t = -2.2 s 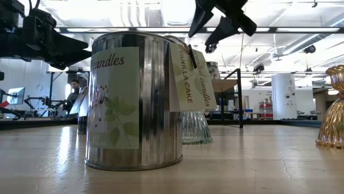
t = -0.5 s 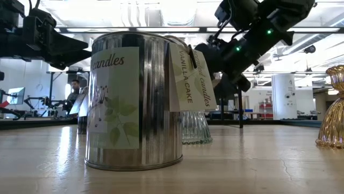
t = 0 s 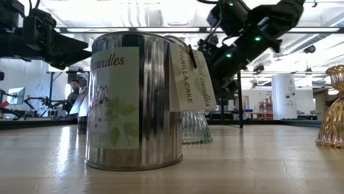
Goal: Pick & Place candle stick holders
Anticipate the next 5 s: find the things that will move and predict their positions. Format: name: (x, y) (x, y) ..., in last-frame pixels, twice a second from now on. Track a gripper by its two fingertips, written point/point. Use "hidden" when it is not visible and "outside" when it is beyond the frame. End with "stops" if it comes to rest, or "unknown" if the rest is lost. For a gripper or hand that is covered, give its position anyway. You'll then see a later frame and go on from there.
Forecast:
silver candle tin with tag: hidden hidden hidden hidden hidden hidden (198, 61) (210, 59) (215, 63) (216, 65) (216, 66)
robot's right gripper: (180, 95)/(197, 98) (168, 101)/(187, 104) (160, 111)/(180, 112) (151, 112)/(172, 113) (152, 115)/(171, 117) (165, 90)/(183, 92) (183, 57)/(200, 64) (197, 60)/(215, 64) (202, 66)/(220, 69) (203, 72)/(221, 75) (203, 74)/(220, 77)

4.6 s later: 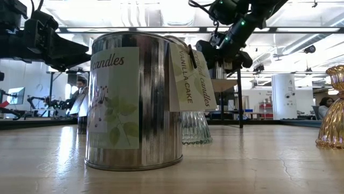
robot's right gripper: (203, 73)/(220, 76) (203, 75)/(221, 77) (203, 74)/(221, 76) (204, 71)/(222, 72) (201, 65)/(219, 67) (203, 49)/(220, 52) (206, 2)/(217, 17) outside outside outside outside

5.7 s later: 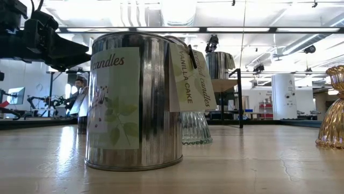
amber glass candlestick holder: (341, 108) (341, 108) (341, 108) (341, 108) (341, 108) (341, 108) (292, 110) (241, 112) (233, 112) stops
robot's right gripper: outside outside outside outside outside outside (312, 121)/(313, 125) (249, 118)/(257, 120) (231, 106)/(241, 110) (221, 105)/(237, 108) (222, 106)/(232, 108)

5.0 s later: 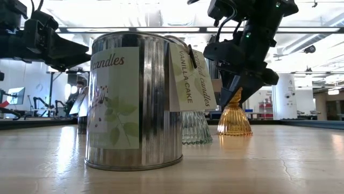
amber glass candlestick holder: (234, 112) (224, 93) (206, 70) (193, 56) (187, 58) (185, 61) (185, 63) hidden hidden hidden hidden
robot's right gripper: (222, 106)/(232, 108) (215, 93)/(223, 95) (195, 50)/(204, 54) (186, 45)/(193, 48) (183, 52)/(190, 54) (182, 56)/(189, 57) (180, 59)/(187, 61) (181, 63)/(187, 65) (182, 64)/(188, 66) stops

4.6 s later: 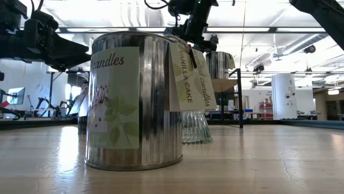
robot's left gripper: (92, 59)/(87, 52) (92, 59)/(87, 52) (92, 59)/(87, 52) (92, 59)/(87, 52) (92, 59)/(87, 52) (92, 59)/(87, 52) (92, 59)/(87, 53) (92, 60)/(88, 52) (88, 28)/(75, 8) (121, 16)/outside (158, 12)/outside
robot's right gripper: (181, 64)/(190, 66) (179, 63)/(191, 66) (177, 54)/(193, 59) (189, 1)/(204, 11) outside/(245, 4) (271, 7)/(273, 12) (275, 5)/(273, 8) (284, 7)/(281, 12) (283, 11)/(281, 15) stops

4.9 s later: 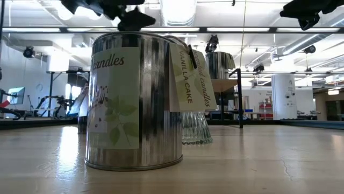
clear glass candlestick holder: (189, 112) (189, 112) (189, 112) (189, 112) (189, 112) (189, 112) (189, 110) hidden (157, 63) hidden hidden
robot's left gripper: (151, 13)/outside (170, 37)/(163, 16) (171, 58)/(158, 39) (174, 82)/(160, 67) (188, 86)/(174, 70) (198, 88)/(185, 73) (198, 86)/(191, 78) (184, 53)/(181, 44) (162, 26)/(161, 19) (158, 37)/(159, 32) (158, 48)/(161, 45)
robot's right gripper: (283, 11)/(281, 15) (283, 11)/(281, 14) (283, 11)/(281, 14) (283, 11)/(281, 15) (283, 11)/(281, 14) (283, 11)/(281, 14) (283, 11)/(281, 15) (283, 11)/(281, 14) (283, 11)/(281, 15) (277, 18)/(276, 20) (277, 18)/(276, 20)

